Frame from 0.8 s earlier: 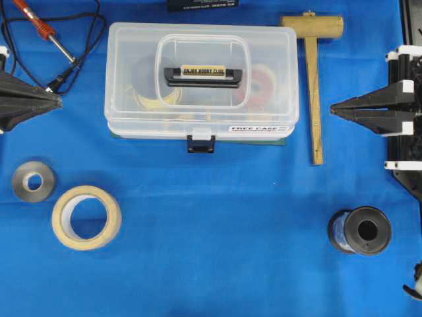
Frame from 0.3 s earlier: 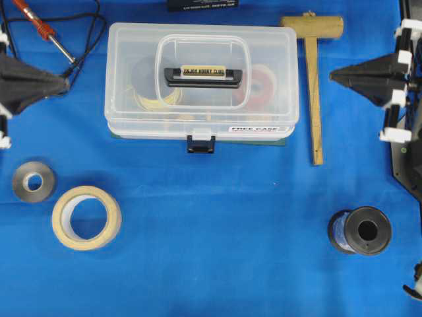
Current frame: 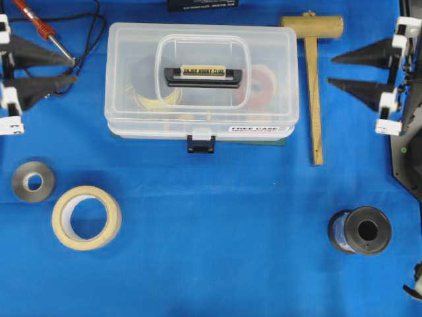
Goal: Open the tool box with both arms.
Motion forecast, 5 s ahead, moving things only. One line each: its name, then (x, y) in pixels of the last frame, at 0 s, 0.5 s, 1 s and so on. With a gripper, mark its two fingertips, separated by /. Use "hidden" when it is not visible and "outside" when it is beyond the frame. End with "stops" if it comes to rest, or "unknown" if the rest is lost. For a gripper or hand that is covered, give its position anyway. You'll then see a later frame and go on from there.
clear plastic tool box lid: (202, 77) (202, 77) (202, 77) (202, 77) (203, 75) (203, 71) (203, 64) (204, 51) (205, 33) (205, 18) (205, 15)
robot's left gripper: (71, 59)/(74, 82) (83, 57)/(94, 104) (100, 59)/(111, 104) (101, 58)/(112, 102) (101, 56)/(113, 101) (97, 43)/(110, 89) (94, 34)/(109, 80) (89, 11)/(108, 57) outside/(107, 31) outside/(107, 8) outside
robot's right gripper: (327, 90)/(334, 58) (315, 108)/(327, 66) (304, 106)/(316, 67) (295, 100)/(308, 60) (293, 100)/(306, 60) (298, 91)/(311, 49) (299, 88)/(313, 45) (302, 66)/(320, 23) (304, 43)/(326, 1) (304, 16)/outside outside

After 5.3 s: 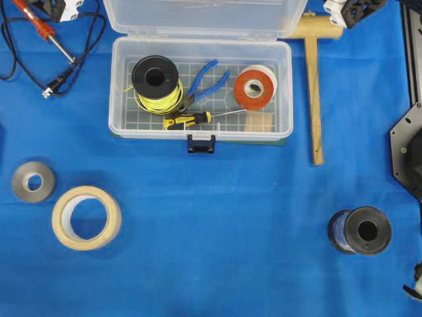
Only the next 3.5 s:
robot's left gripper: outside outside outside outside (90, 19)/(105, 70) (105, 69)/(108, 123) (61, 78)/(63, 131) (46, 85)/(47, 137)
robot's right gripper: outside outside outside outside (296, 70)/(313, 26) (296, 126)/(301, 78) (339, 136)/(343, 89) (338, 142)/(341, 98)

